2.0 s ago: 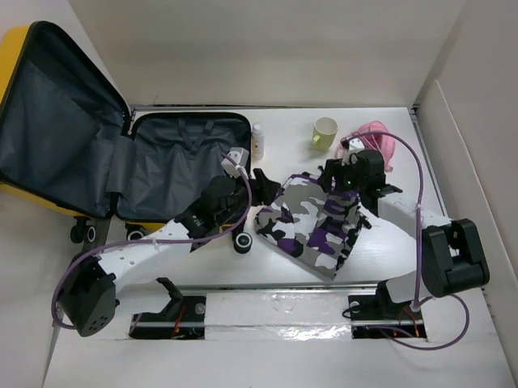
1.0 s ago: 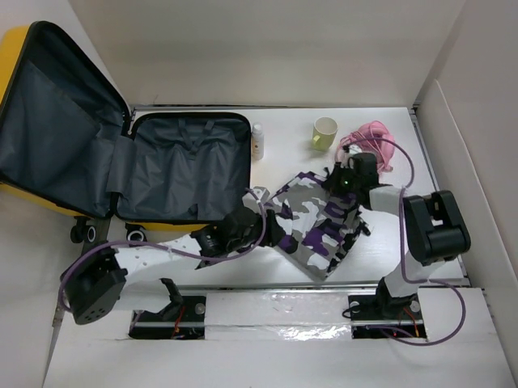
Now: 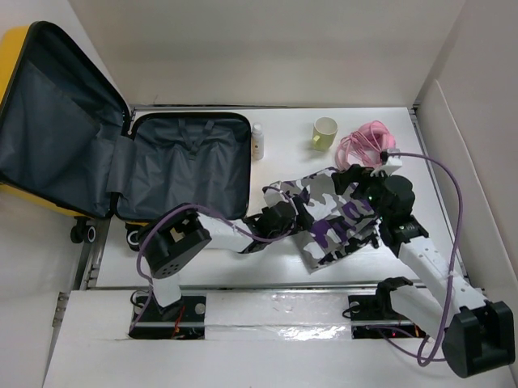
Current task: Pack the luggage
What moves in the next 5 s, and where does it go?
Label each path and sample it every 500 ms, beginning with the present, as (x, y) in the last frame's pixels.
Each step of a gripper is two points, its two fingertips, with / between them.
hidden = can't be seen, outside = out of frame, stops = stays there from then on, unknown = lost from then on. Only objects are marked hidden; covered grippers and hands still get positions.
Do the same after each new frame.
purple camouflage garment: (325, 216) (302, 190) (278, 165) (218, 164) (194, 168) stops
white bottle: (257, 141) hidden hidden (256, 120) (257, 111) (258, 107) (256, 111) (256, 114) (256, 116) stops
robot's left gripper: (291, 224)/(312, 219) (294, 212)/(297, 212) (282, 166)/(285, 166) (168, 146)/(170, 145) (151, 174)/(157, 168) (170, 142)/(175, 141) (186, 170)/(189, 169) (196, 174)/(199, 174) stops
robot's right gripper: (335, 172)/(358, 173) (333, 179)/(357, 174) (348, 177)/(374, 176) (349, 181)/(374, 180) (352, 182)/(365, 181) (319, 169)/(321, 169) (270, 108)/(287, 97) (265, 110)/(284, 103) (258, 111)/(276, 109) (258, 115)/(274, 113) (258, 132)/(273, 128)

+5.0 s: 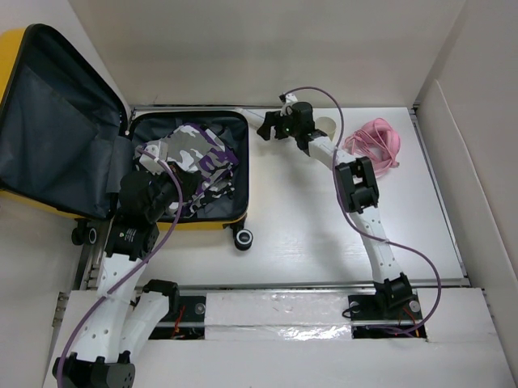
white bottle: (254, 119) (253, 120) (253, 119) (253, 118) (253, 117) (252, 119) (250, 119) (249, 119) hidden hidden (266, 152)
robot's right gripper: (258, 132)/(273, 128) (254, 114)/(273, 106) (256, 120)/(274, 114) (252, 120)/(269, 117) (252, 122)/(267, 122) (254, 125)/(269, 126) (256, 127)/(270, 128) (251, 129)/(264, 130) (252, 130)/(260, 131) (250, 135)/(258, 136) (257, 146)/(265, 147)

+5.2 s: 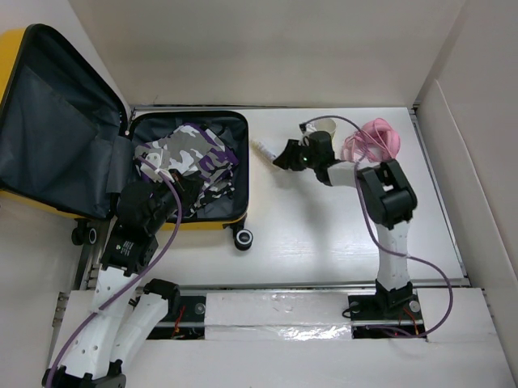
white bottle: (266, 152) (280, 202) (268, 221) (267, 215) (272, 185) (196, 178) (186, 175) stops
pale yellow mug: (323, 133) (323, 133) (323, 133) (323, 133) (323, 133) (323, 133) (323, 134) (322, 135) (275, 149) (211, 173) (223, 186)
robot's left gripper: (200, 180)/(203, 180) (201, 180)/(203, 180) (200, 179)/(203, 180) (200, 179)/(202, 180) (198, 179)/(200, 179) (190, 179)/(193, 179) (191, 179)/(194, 179) (192, 178)/(195, 178) (191, 178)/(195, 178) (182, 178)/(186, 178) (182, 178)/(186, 177)
robot's right gripper: (274, 162)/(282, 162) (295, 210)/(311, 205) (271, 216)/(286, 203) (260, 234)/(268, 226) (268, 188)/(278, 181) (226, 158)/(240, 149) (316, 121)/(331, 120) (318, 130)/(319, 130) (269, 129)/(270, 129) (209, 184)/(210, 183) (211, 176)/(216, 169)

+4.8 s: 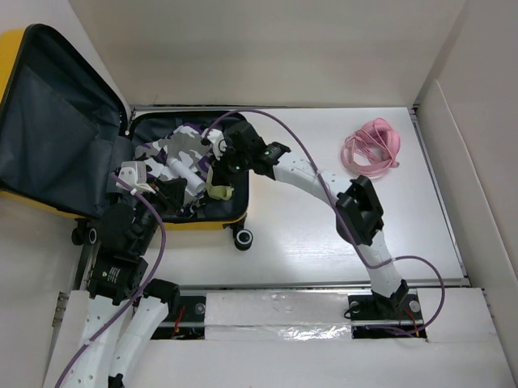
pale yellow mug: (220, 183) (227, 190) stops
pink headphones with cable: (372, 148) (372, 148) (372, 148) (371, 148) (349, 150) (292, 161) (216, 178) (159, 191) stops
robot's left gripper: (182, 178)/(186, 178) (184, 177)/(188, 177) (185, 178)/(189, 178) (186, 177)/(190, 178) (185, 178)/(189, 178) (178, 176)/(183, 176) (153, 174)/(162, 172) (137, 154)/(148, 148) (130, 164)/(132, 162) (140, 174)/(142, 171) (74, 199)/(92, 174)
robot's right gripper: (214, 182)/(214, 181) (216, 142)/(230, 128) (345, 128)/(361, 130) (342, 151)/(351, 153) (347, 158)/(347, 158) (253, 137)/(253, 137) (174, 149)/(184, 139) (226, 165)/(226, 165) (272, 200)/(272, 200) (287, 195)/(287, 195) (287, 197)/(287, 197)

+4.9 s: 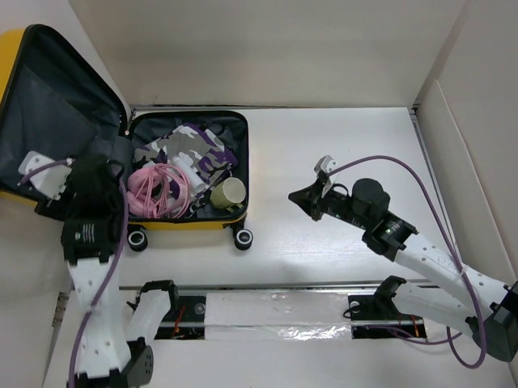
yellow Pikachu suitcase: (117, 141) (117, 141) (117, 141) (131, 140) (125, 142) (117, 143) (117, 143) (117, 143) (117, 142) (119, 140) (144, 140)
robot's left gripper: (69, 201)/(87, 174) (56, 210)/(76, 184) (55, 206)/(62, 196) (77, 187)/(80, 184) (139, 181)/(142, 180) (135, 182)/(151, 175) (98, 212)/(115, 195) (77, 222)/(93, 202) (52, 213)/(59, 201) (52, 200)/(54, 197) (117, 165)/(121, 164)
robot's right gripper: (288, 196)/(288, 196) (284, 204)/(284, 204) (280, 208)/(280, 208) (282, 204)/(282, 204) (286, 202)/(286, 202) (292, 194)/(292, 194) (290, 196)/(290, 196) (289, 197)/(289, 197) stops

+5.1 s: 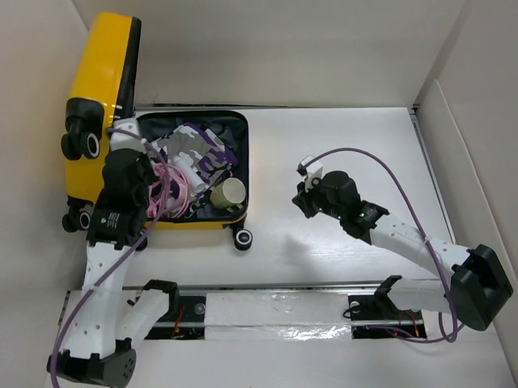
yellow Pikachu suitcase: (151, 141) (155, 149) (163, 148) (179, 160) (185, 165) (188, 165) (209, 168) (242, 174) (263, 177) (265, 176) (266, 175)
robot's left gripper: (141, 160)/(145, 160) (204, 178)/(214, 181) (285, 142)/(292, 147) (260, 74)/(267, 74) (97, 140)/(99, 138) (107, 167)/(109, 165) (143, 156)/(145, 154) (182, 178)/(183, 176) (193, 177)/(195, 175) (221, 224)/(227, 222) (205, 152)/(209, 150)
robot's right gripper: (292, 199)/(292, 199) (299, 194)/(299, 194) (307, 187)/(307, 187) (316, 183)/(316, 183) (309, 186)/(309, 186) (311, 184)/(311, 184) (339, 176)/(339, 176) (354, 180)/(358, 180) (329, 156)/(339, 156) (307, 112)/(326, 107) (329, 96)/(329, 96)

